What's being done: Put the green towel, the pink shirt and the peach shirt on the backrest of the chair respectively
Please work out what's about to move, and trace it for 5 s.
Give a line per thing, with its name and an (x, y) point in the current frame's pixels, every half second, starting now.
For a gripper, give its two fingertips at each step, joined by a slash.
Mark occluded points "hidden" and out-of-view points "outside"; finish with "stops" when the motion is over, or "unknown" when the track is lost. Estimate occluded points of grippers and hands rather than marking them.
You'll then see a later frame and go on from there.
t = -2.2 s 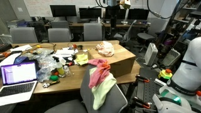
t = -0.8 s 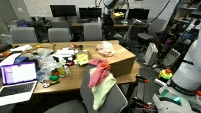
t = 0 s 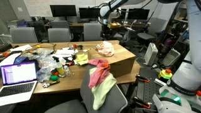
peach shirt: (106, 49) (106, 49) (106, 50) (106, 50) (106, 50) (106, 50) (108, 49) (112, 46) (117, 44) (120, 40) (123, 37)
gripper: (109, 39)/(104, 41) (109, 45)/(103, 47) (110, 50)/(105, 51) (111, 51)/(106, 52) (109, 52)/(107, 52) (109, 49)/(109, 49) (111, 44)/(111, 44) (115, 40)/(115, 40) (120, 34)/(119, 34) (125, 27)/(124, 27) (127, 24)/(127, 25)

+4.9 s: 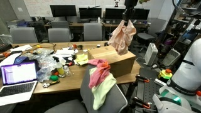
peach shirt: (122, 38) (123, 38) (123, 38) (122, 39) (121, 41) (120, 42) (116, 42) (113, 42) (111, 43) (108, 43) (108, 45)
gripper: (127, 25)/(126, 25) (128, 23)/(127, 24) (127, 24)/(126, 24) (125, 25)/(125, 25) (124, 25)/(125, 25) (124, 24)/(125, 24) (121, 22)/(122, 22) (115, 23)/(116, 24) (114, 22)/(114, 23) (113, 22)/(113, 23) (112, 23)/(113, 24)

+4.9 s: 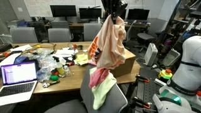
peach shirt: (108, 44) (108, 46) (110, 48) (112, 50) (111, 63) (108, 84) stops
gripper: (112, 23)/(113, 24) (112, 24)/(113, 25) (114, 25)/(115, 26) (116, 26)/(118, 27) (117, 26)/(120, 27) (115, 22)/(127, 29) (118, 17)/(131, 24) (128, 12)/(137, 17) (132, 20)/(139, 24) (134, 32)/(136, 35) (138, 37)/(139, 39)

